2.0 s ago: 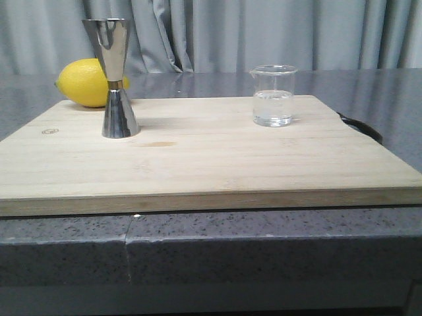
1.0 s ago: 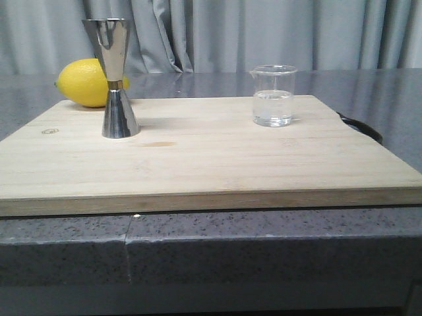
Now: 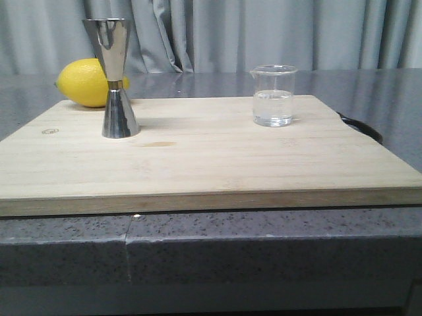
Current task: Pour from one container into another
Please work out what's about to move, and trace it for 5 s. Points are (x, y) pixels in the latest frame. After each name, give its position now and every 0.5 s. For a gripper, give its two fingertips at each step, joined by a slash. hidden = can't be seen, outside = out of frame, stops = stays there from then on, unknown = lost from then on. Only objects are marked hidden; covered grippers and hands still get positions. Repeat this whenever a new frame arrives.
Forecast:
robot's left gripper: outside outside outside outside (35, 42)/(75, 42) (77, 65)/(123, 69) (95, 84)/(143, 92) (100, 79)/(148, 81) (116, 84)/(149, 86) (124, 82)/(140, 83) (127, 79)/(139, 79)
robot's right gripper: outside outside outside outside (375, 68)/outside (376, 73)/outside (375, 82)/outside (375, 82)/outside (375, 81)/outside (375, 81)/outside (365, 77)/(414, 73)

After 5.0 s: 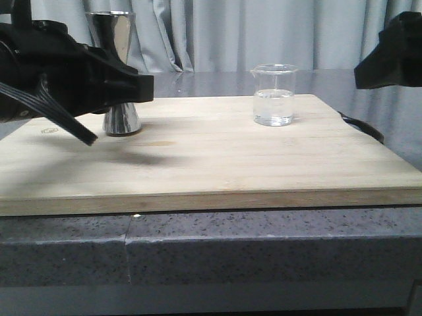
steel double-cone jigger: (115, 73) (145, 65) (134, 28) (136, 34) (136, 36) (136, 38) (136, 39) (136, 39) (136, 39) (137, 43) (139, 55)
small glass beaker: (274, 95) (274, 95) (274, 95) (274, 95) (274, 95) (274, 95) (273, 95) (272, 95) (271, 95) (266, 63) (257, 0)
robot's left gripper: (127, 79)/(139, 79) (157, 71)/(168, 73) (139, 24)/(151, 23) (145, 33)/(157, 31) (146, 35)/(158, 34) (146, 36)/(158, 35) (147, 38)/(158, 36) (147, 38)/(158, 37) (147, 38)/(158, 37) (147, 42)/(159, 41) (150, 57)/(162, 56)
robot's right gripper: (365, 77)/(414, 73) (315, 103)/(359, 94) (298, 94)/(342, 86) (292, 88)/(335, 78) (278, 89)/(320, 79) (264, 102)/(303, 91) (243, 97)/(281, 87) (243, 101)/(277, 92) (246, 98)/(273, 91) (243, 66)/(271, 60) outside

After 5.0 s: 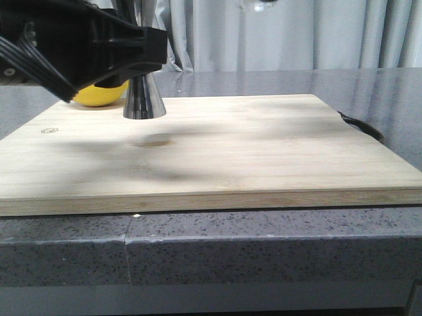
steel double-cone jigger: (139, 55) (141, 57) (144, 60) (154, 63) (158, 64) stops
robot's left gripper: (150, 57)/(162, 56) (151, 60)/(163, 59) (154, 64)/(165, 63) (166, 68)/(178, 68) (170, 68)/(181, 68) stops

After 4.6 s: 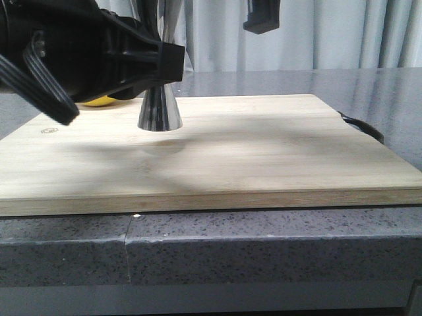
small glass beaker: hidden hidden hidden hidden hidden hidden hidden hidden (259, 0) (281, 47) (274, 71)
robot's right gripper: outside outside outside outside outside outside outside outside outside (264, 57)/(283, 52) (253, 85)/(270, 79)

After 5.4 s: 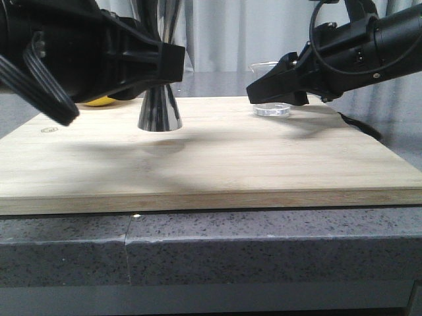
steel double-cone jigger: (158, 62) (158, 62) (158, 62) (153, 54) (107, 47) (102, 57) (108, 72) (106, 75) stops
robot's left gripper: (170, 66)/(181, 66) (170, 66)/(181, 66) (170, 66)/(181, 66) (163, 57)/(175, 57) (116, 52)/(127, 51) (113, 66)/(124, 66) (119, 78)/(129, 79) (118, 80)/(128, 81) stops
robot's right gripper: (251, 95)/(267, 88) (246, 97)/(262, 91) (244, 101)/(270, 93) (246, 7)/outside outside outside stops

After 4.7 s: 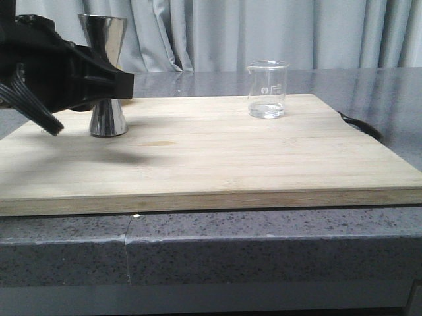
robot's left gripper: (116, 81)/(127, 82) (116, 81)/(127, 82) (116, 81)/(127, 82) (116, 81)/(127, 82) (116, 81)/(127, 82) (115, 81)/(128, 82) (112, 81)/(131, 82) (103, 81)/(141, 84) (84, 68)/(125, 67) outside outside

